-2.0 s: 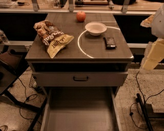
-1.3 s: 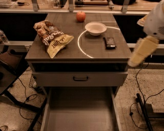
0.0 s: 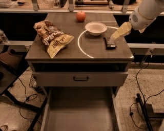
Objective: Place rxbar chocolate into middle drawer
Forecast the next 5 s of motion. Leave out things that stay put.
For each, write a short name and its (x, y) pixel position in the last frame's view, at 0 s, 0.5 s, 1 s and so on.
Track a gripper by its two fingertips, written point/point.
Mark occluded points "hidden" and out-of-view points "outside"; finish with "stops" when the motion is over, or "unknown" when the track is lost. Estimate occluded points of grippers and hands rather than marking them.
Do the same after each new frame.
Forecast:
robot gripper with yellow fingers: (112, 39)/(141, 32) (111, 39)/(141, 33) (106, 41)/(136, 34) (101, 43)/(131, 34) (99, 43)/(128, 33) (102, 41)/(132, 34) (103, 38)/(133, 33) (102, 38)/(132, 35) (101, 38)/(131, 36) (99, 38)/(129, 38) (96, 40)/(126, 38)

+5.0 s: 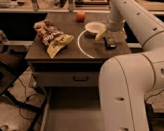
black RXBAR chocolate bar: (110, 43) (110, 43) (110, 43) (110, 43) (109, 43) (109, 41) (109, 36) (113, 36) (118, 42) (124, 47) (125, 51)
robot gripper with yellow fingers: (96, 40)/(126, 38) (96, 42)/(126, 41) (97, 43)/(125, 42) (100, 42)/(121, 42) (104, 42)/(114, 41) (104, 40)/(114, 40) (103, 36)/(113, 35) (107, 36)/(117, 35) (113, 41)/(121, 39) (119, 47)/(125, 44) (120, 51)/(127, 47)

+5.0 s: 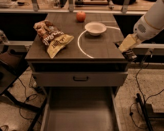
black RXBAR chocolate bar: (125, 51) (129, 58) (136, 74) (138, 91) (134, 97) (132, 100) (124, 110) (111, 123) (101, 128) (97, 124) (94, 120)
robot gripper with yellow fingers: (120, 51)/(127, 47) (124, 58)/(129, 53) (131, 74)/(136, 69) (133, 92)/(137, 85) (131, 99)/(135, 91) (129, 101)/(133, 93) (120, 111)/(125, 104) (109, 126)/(113, 117) (98, 130)/(102, 123) (95, 126)/(98, 119) (92, 122)/(95, 115)

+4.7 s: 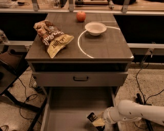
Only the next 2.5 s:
black RXBAR chocolate bar: (96, 122) (93, 119) (92, 118) (91, 118) (93, 116) (92, 118)
robot gripper with yellow fingers: (94, 124)/(97, 117) (91, 121)/(94, 114) (89, 120)/(93, 113) (89, 119)/(93, 113) (90, 118)/(94, 111) (87, 123)/(97, 109)

